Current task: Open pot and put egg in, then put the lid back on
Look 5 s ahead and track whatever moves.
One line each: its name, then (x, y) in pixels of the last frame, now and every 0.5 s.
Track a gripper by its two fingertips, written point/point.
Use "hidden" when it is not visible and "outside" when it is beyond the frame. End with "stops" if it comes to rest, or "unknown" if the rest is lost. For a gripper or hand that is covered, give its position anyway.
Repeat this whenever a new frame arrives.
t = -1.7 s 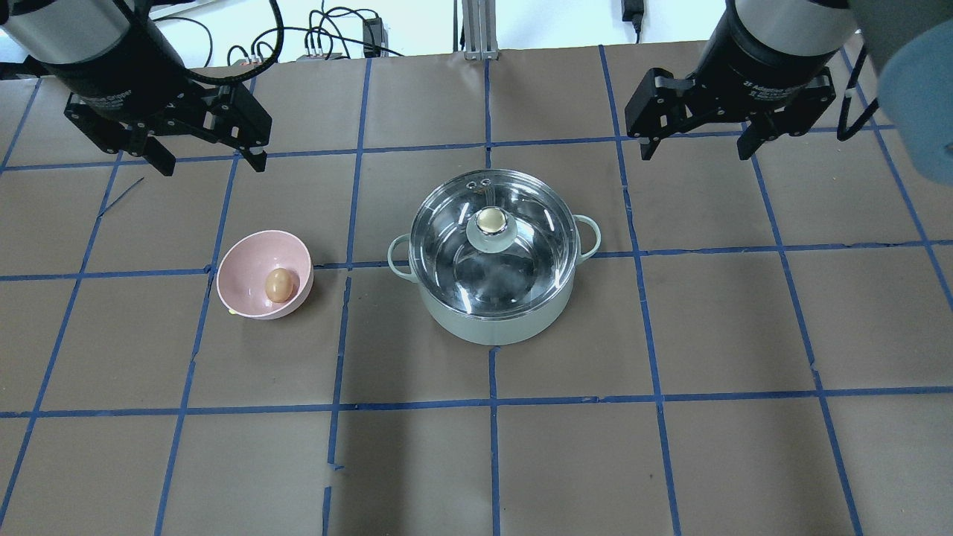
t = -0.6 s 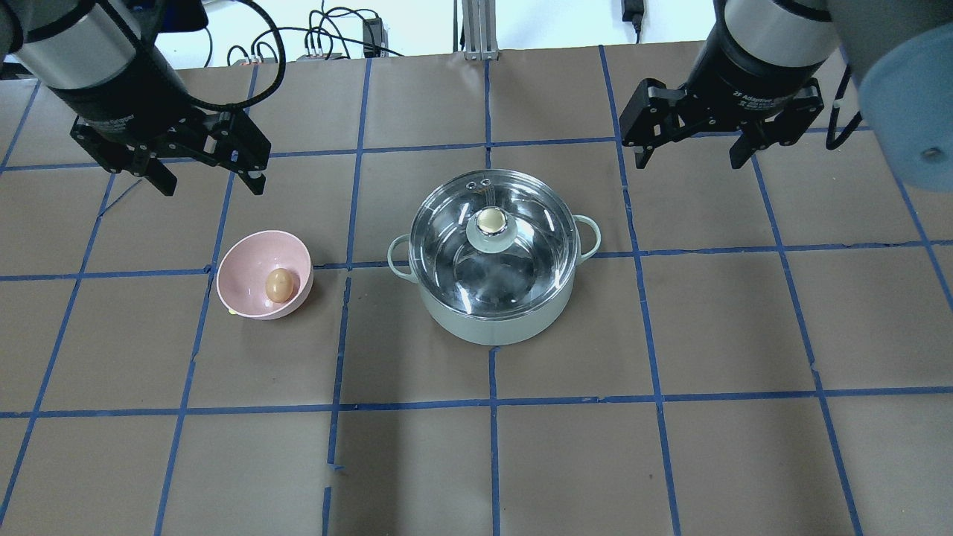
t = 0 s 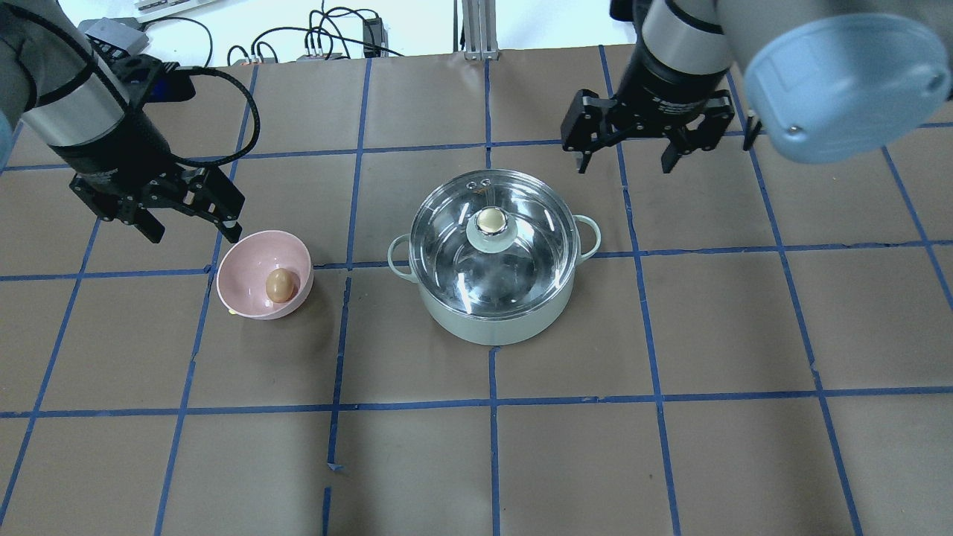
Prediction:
glass pot lid: (494, 243) (494, 243) (494, 243) (494, 243) (494, 243) (493, 244) (505, 231) (579, 208) (673, 182) (699, 178) (705, 182)
robot's left gripper: (166, 234)/(237, 234) (191, 259)/(253, 258) (212, 263)/(269, 263) (216, 263)/(273, 264) (222, 266)/(277, 264) (227, 284)/(281, 280) (239, 287)/(293, 283) (240, 287)/(294, 282) (242, 281)/(295, 276) (243, 287)/(296, 280) (247, 289)/(300, 281)
robot's right gripper: (587, 169)/(666, 170) (485, 157)/(556, 157) (464, 203)/(525, 200) (470, 219)/(525, 215) (468, 229)/(520, 225) (474, 231)/(510, 228) (481, 213)/(517, 211) (608, 165)/(651, 168) (682, 150)/(727, 154) (690, 155)/(735, 158) (691, 158)/(736, 159)

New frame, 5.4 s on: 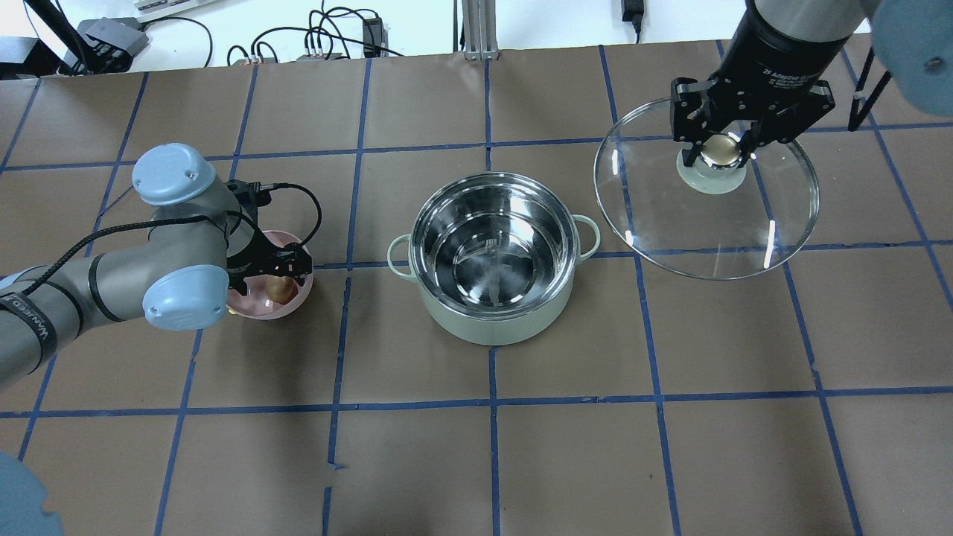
brown egg: (281, 287) (281, 287) (280, 287) (280, 288) (281, 289) (279, 288) (274, 289) (271, 284) (266, 268) (312, 246) (357, 224)
robot's left gripper: (249, 290)/(301, 281) (249, 284)/(301, 275) (248, 285)/(298, 277) (253, 288)/(302, 280) (255, 290)/(302, 282) (263, 289)/(295, 284) (266, 286)/(291, 282) (264, 280)/(289, 276) (256, 267)/(282, 263) (249, 249)/(276, 243) (298, 203)/(328, 197)

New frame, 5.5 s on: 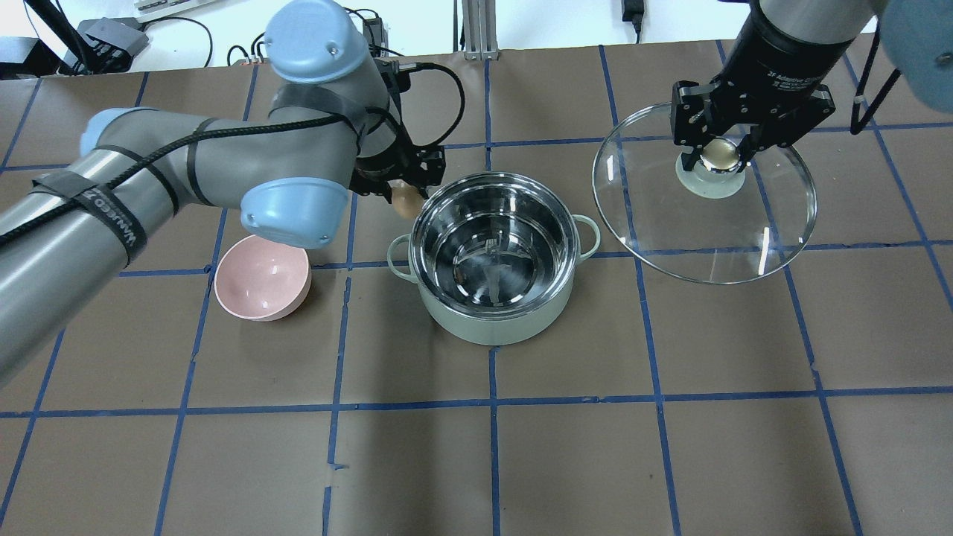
glass pot lid: (706, 192) (705, 199) (703, 201) (703, 206) (703, 205) (659, 202) (588, 207) (521, 227) (497, 239) (490, 238) (489, 239)
brown egg: (407, 199) (437, 209) (450, 228) (452, 244) (446, 248) stops
robot's left gripper: (405, 198)/(434, 194) (431, 205)/(459, 202) (440, 220)/(468, 220) (443, 236)/(471, 238) (426, 222)/(471, 226) (399, 190)/(459, 192) (326, 181)/(392, 182) (251, 184)/(329, 186) (186, 175)/(267, 173) (158, 163)/(239, 157) (164, 174)/(245, 168)
robot's right gripper: (691, 168)/(735, 170) (691, 176)/(735, 177) (690, 177)/(735, 178) (690, 183)/(734, 184) (690, 183)/(734, 183) (670, 179)/(713, 179) (560, 186)/(599, 185) (494, 218)/(529, 217) (482, 221)/(516, 222) (476, 217)/(511, 220) (475, 219)/(508, 222)

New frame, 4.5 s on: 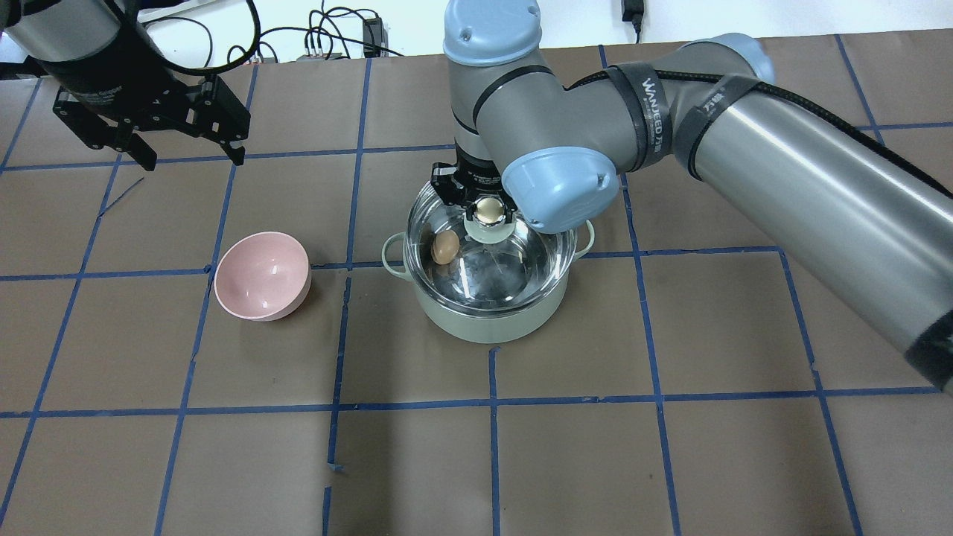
robot's right gripper: (476, 217)/(510, 220) (474, 219)/(508, 222) (474, 219)/(507, 222) (475, 221)/(508, 223) (475, 223)/(508, 225) (469, 229)/(503, 232) (470, 230)/(504, 232) (472, 230)/(506, 231) (466, 226)/(511, 227) (486, 189)/(555, 191) (598, 172)/(679, 174)

